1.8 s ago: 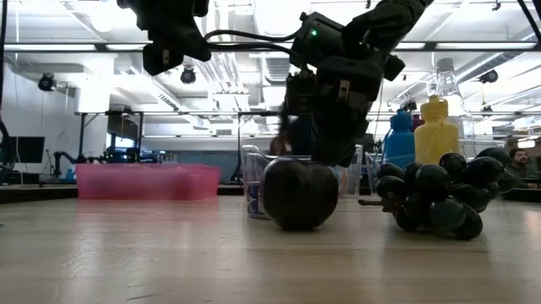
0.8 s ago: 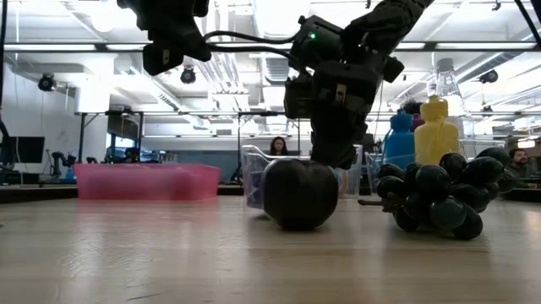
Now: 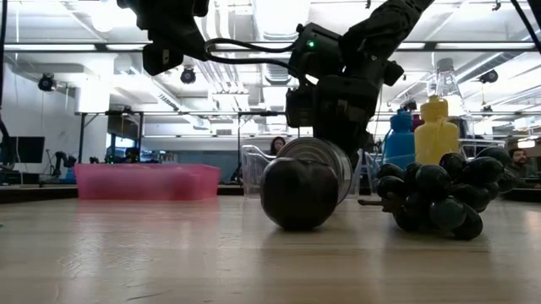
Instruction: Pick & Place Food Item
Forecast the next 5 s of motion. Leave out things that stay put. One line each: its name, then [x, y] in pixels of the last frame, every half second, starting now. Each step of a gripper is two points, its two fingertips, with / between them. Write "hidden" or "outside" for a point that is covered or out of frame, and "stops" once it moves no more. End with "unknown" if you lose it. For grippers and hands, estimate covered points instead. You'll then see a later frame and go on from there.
robot's left gripper: [207, 59]/[207, 59] [207, 59]/[207, 59] [207, 59]/[207, 59] [206, 60]/[206, 60] [206, 60]/[206, 60] [206, 60]/[206, 60] [191, 73]/[191, 73] stops
robot's right gripper: [314, 190]/[314, 190] [316, 186]/[316, 186] [341, 128]/[341, 128] [348, 96]/[348, 96] [348, 92]/[347, 102] [344, 75]/[340, 96] [313, 110]/[313, 126] [306, 112]/[311, 124] [305, 137]/[311, 147] [302, 138]/[308, 147] [303, 149]/[311, 159]

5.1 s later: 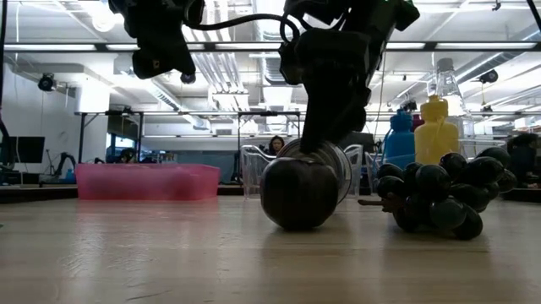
small tin can: [314, 173] [311, 171] [296, 121] [284, 112] [275, 143] [275, 165] hidden hidden hidden hidden hidden
robot's left gripper: [191, 73]/[191, 73] [191, 73]/[191, 73] [189, 61]/[189, 61] [185, 43]/[185, 43] stops
robot's right gripper: [304, 150]/[311, 159] [304, 152]/[309, 156] [291, 90]/[299, 97] [281, 94]/[291, 100] [264, 130]/[275, 135] [257, 156]/[268, 159] [260, 163]/[272, 166] [257, 163]/[276, 167] [256, 146]/[276, 151] [261, 102]/[279, 107] [284, 23]/[300, 30]

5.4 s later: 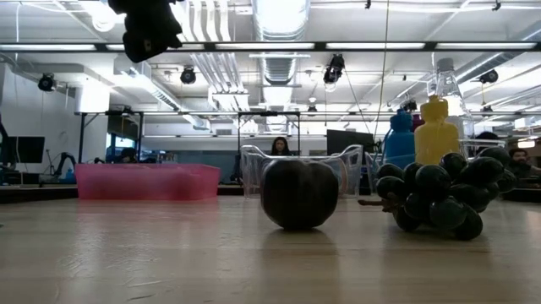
robot's left gripper: [178, 47]/[178, 35] [150, 25]/outside [86, 60]/[50, 29] [87, 133]/[42, 124] [45, 114]/outside [20, 147]/outside [16, 192]/outside [19, 184]/outside [6, 233]/outside [5, 238]/outside outside

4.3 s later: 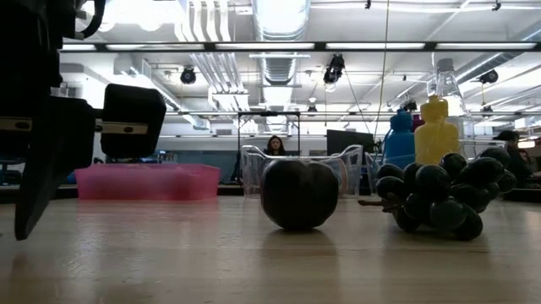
red strawberry: hidden hidden hidden [25, 162] [172, 111] [198, 121] [190, 138] [182, 156] [181, 160] hidden hidden
robot's left gripper: [8, 237]/outside outside outside [46, 166]/[46, 166] [143, 110]/[143, 110] [177, 117]/[177, 117] [168, 134]/[168, 134] [170, 151]/[170, 151] [170, 156]/[174, 156] [177, 148]/[187, 145] [196, 91]/[202, 83]

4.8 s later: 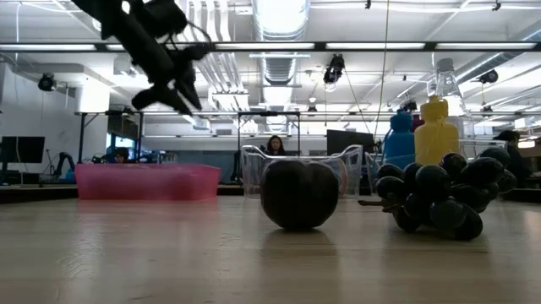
bunch of dark grapes: [444, 193] [444, 193] [444, 193] [444, 193] [445, 193] [447, 193] [443, 185] [429, 165] [353, 78] [297, 24] [265, 28]
robot's left gripper: [191, 117]/[199, 111] [194, 62]/[197, 52] [191, 52]/[193, 40] [191, 52]/[193, 40] [191, 52]/[193, 40] [191, 52]/[193, 40] [191, 52]/[194, 40] [192, 51]/[194, 39] [192, 51]/[194, 39] [219, 29]/[219, 16] [240, 17]/[238, 5]
robot's right gripper: outside outside/[383, 16] [434, 67]/[404, 97] [408, 112]/[372, 142] [409, 135]/[366, 166] [420, 158]/[378, 189] [402, 167]/[399, 169] [389, 105]/[389, 105] [338, 7]/[338, 7] outside outside

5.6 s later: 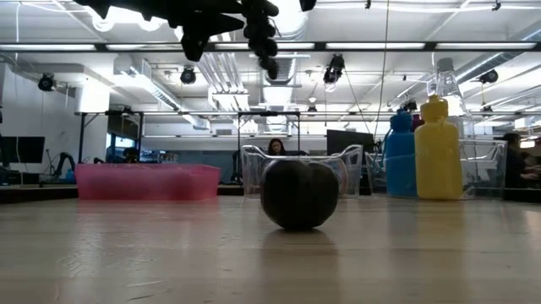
bunch of dark grapes: [261, 29] [260, 31] [262, 31] [263, 30] [263, 30] [263, 31] [263, 32] [266, 34] [252, 55] [205, 101] [159, 147]
robot's left gripper: [242, 25]/[241, 10] [243, 30]/[241, 9] [246, 61]/[248, 48] [258, 62]/[260, 51] [258, 60]/[261, 47] [260, 54]/[260, 53] [260, 54]/[260, 54] [260, 53]/[260, 53] [242, 47]/[242, 47] [186, 102]/[186, 102] [151, 139]/[151, 139]

